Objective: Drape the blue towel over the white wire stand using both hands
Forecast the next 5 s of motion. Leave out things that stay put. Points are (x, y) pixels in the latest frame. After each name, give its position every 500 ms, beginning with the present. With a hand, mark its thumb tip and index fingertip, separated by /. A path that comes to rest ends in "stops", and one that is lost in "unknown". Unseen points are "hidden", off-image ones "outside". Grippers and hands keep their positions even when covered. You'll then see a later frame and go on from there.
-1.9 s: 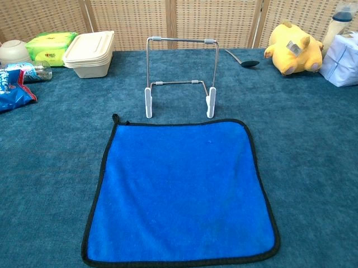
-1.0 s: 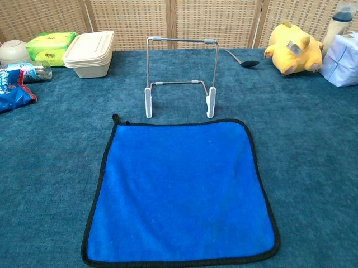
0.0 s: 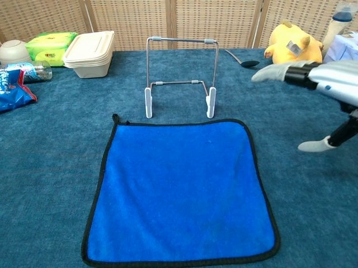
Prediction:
blue towel with black trim: (181, 193) (181, 193) (181, 193) (181, 193) (181, 193) (179, 193) (175, 193) (172, 193) stops
right robot hand: (299, 147)/(253, 79) (279, 160)/(227, 107) (276, 171)/(224, 122) (275, 174)/(223, 129) (265, 172)/(212, 129) (249, 171)/(195, 129) (232, 167)/(184, 131) (225, 158)/(198, 145) (221, 152)/(207, 154) (223, 149)/(209, 152) (223, 148)/(209, 151)

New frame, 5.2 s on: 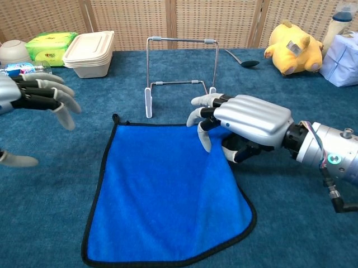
blue towel with black trim: (169, 192) (169, 191) (169, 190) (169, 189) (168, 187) (169, 186) (173, 184) (177, 183) (180, 181) stops
left robot hand: (36, 162)/(72, 128) (61, 175)/(101, 142) (78, 179)/(120, 148) (90, 180)/(133, 150) (100, 180)/(142, 151) (106, 177)/(147, 148) (117, 170)/(150, 150) (124, 168)/(156, 151) (129, 165)/(158, 150) (131, 164)/(147, 157) (128, 162)/(135, 160)
right robot hand: (222, 147)/(209, 151) (223, 149)/(210, 152) (224, 147)/(210, 150) (225, 145)/(212, 147) (228, 142)/(215, 145) (230, 141)/(216, 143) (232, 140)/(219, 142) (234, 138)/(220, 140) (236, 137)/(223, 138) (237, 135)/(224, 136) (237, 135)/(224, 136)

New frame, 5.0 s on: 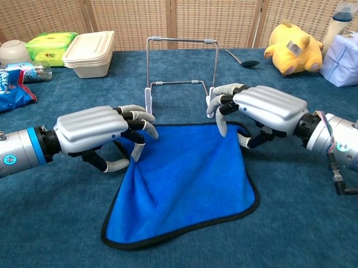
blue towel with black trim: (181, 179) (180, 179) (178, 172) (178, 137) (174, 57) (170, 16) (170, 1) (171, 11) (174, 26) (176, 33) (180, 44)
left robot hand: (128, 162)/(135, 160) (127, 160)/(133, 159) (119, 147)/(126, 145) (104, 107)/(112, 103) (86, 31)/(95, 25) outside outside outside outside (103, 3)/(110, 0) (105, 11)/(112, 0)
right robot hand: (237, 135)/(224, 136) (236, 136)/(223, 137) (238, 126)/(223, 126) (245, 90)/(228, 85) (257, 15)/(236, 4) outside outside outside outside (245, 1)/(232, 0) (247, 10)/(232, 0)

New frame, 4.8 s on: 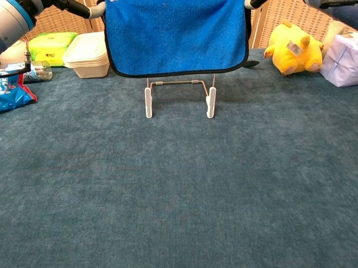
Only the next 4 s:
blue towel with black trim: (177, 37) (186, 57) (188, 67) stops
left robot hand: (105, 7)/(112, 0) (105, 20)/(111, 0) (93, 34)/(104, 0) (66, 27)/(81, 0) outside outside outside outside outside
right robot hand: (246, 4)/(232, 0) (249, 23)/(231, 0) (257, 40)/(241, 0) (278, 38)/(260, 0) (314, 33)/(292, 0) outside outside outside outside

